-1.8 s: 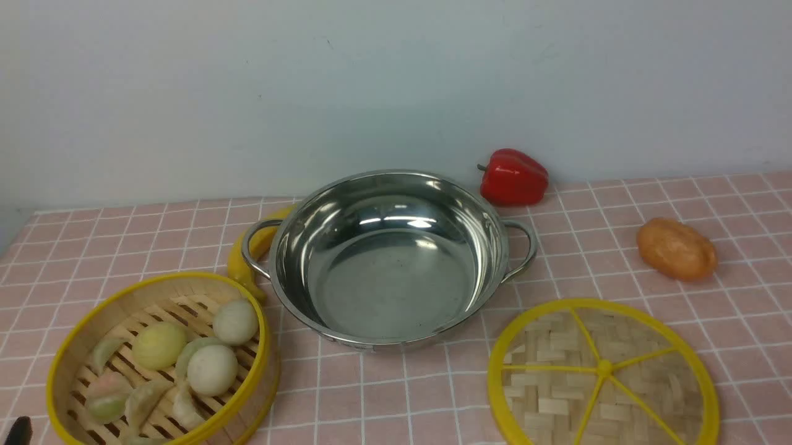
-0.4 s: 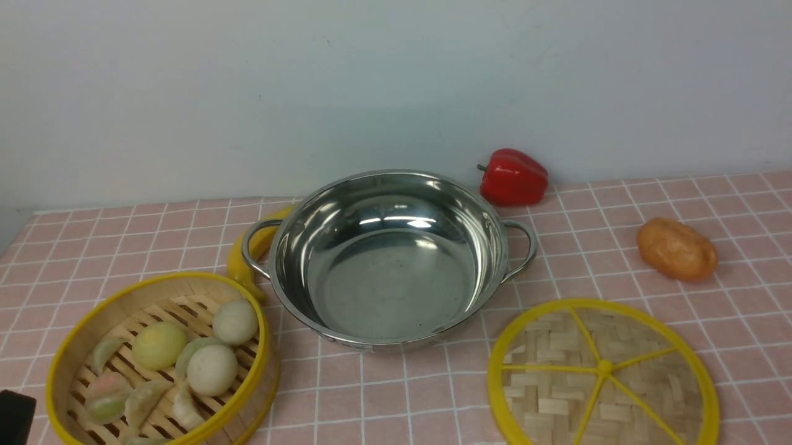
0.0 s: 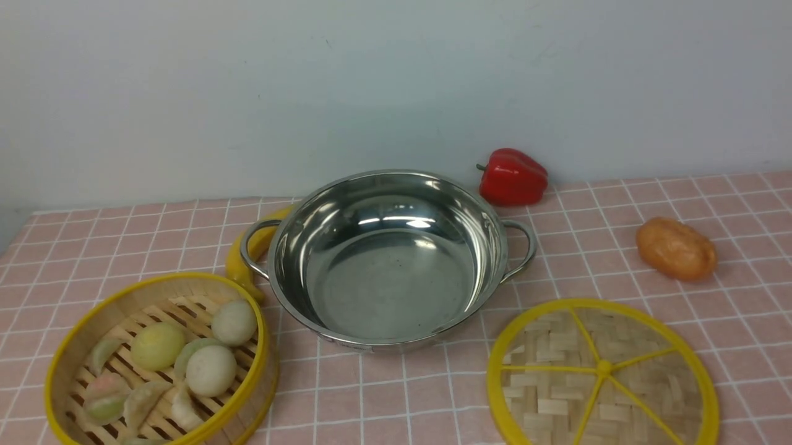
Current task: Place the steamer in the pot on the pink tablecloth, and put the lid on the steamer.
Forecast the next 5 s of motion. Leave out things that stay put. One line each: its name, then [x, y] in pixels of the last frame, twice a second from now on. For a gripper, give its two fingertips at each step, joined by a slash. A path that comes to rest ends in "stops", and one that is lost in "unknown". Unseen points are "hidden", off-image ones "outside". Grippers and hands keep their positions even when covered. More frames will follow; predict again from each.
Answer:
yellow-rimmed bamboo steamer with dumplings: [163, 368] [163, 368] [163, 368] [163, 368] [161, 368] [149, 367] [218, 323] [308, 269] [382, 232] [388, 251] [389, 253]
robot's left gripper: outside outside [19, 388]/[54, 384] outside/[23, 386] [26, 388]/[51, 377] [54, 397]/[58, 395] outside [231, 176]/[235, 177] [300, 198]/[303, 199] [313, 226]/[316, 227] [299, 218]/[326, 222]
robot's right gripper: outside outside outside [773, 304]/outside [743, 319]/[770, 319] [743, 319]/[770, 319] [743, 333]/[770, 333] [743, 341]/[771, 342] [744, 345]/[771, 345] stops

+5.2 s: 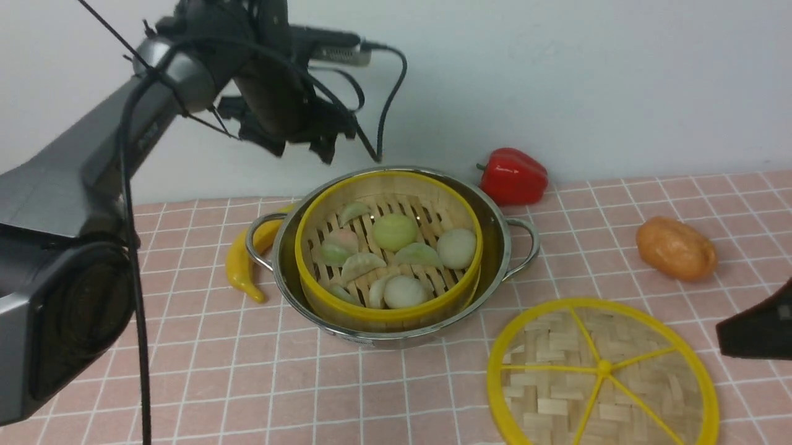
yellow-rimmed woven bamboo lid: [603, 383] [603, 383] [603, 383] [603, 383] [603, 383] [599, 317] [497, 210] [401, 220] [398, 236] [397, 240] [393, 233]
robot's left gripper: [286, 155]/[327, 163] outside outside outside outside outside outside stops
robot's right gripper: [732, 342]/[759, 345] [604, 311]/[625, 309] [653, 342]/[681, 335] [605, 363]/[630, 357] [593, 380]/[617, 373] [646, 343]/[663, 338] [481, 153]/[496, 149] [398, 200]/[412, 195] [399, 219]/[412, 214] [398, 222]/[411, 216] [389, 195]/[402, 190]

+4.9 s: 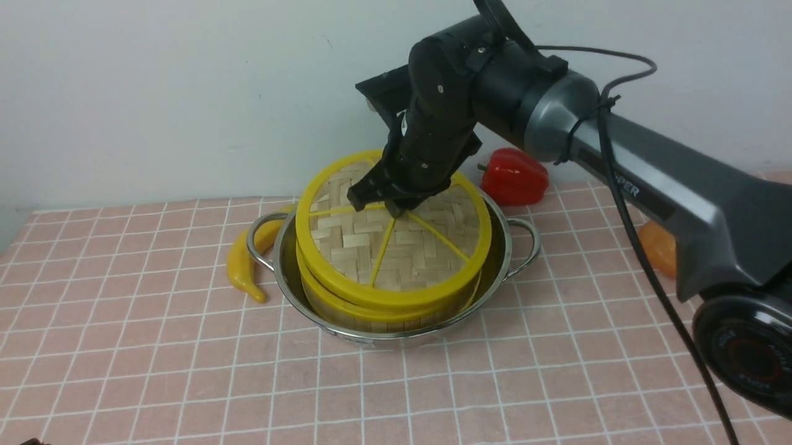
robot's left gripper: outside outside outside outside [13, 440]/outside [10, 439]/outside [10, 439]/outside [10, 438]/outside [10, 439]/outside outside/[11, 423] [21, 426]/[57, 428]
robot's right gripper: [394, 207]/[406, 202] [385, 213]/[398, 208] [383, 219]/[395, 214] [369, 198]/[405, 185] outside [753, 212]/[753, 212] [733, 342]/[735, 341] outside outside outside outside

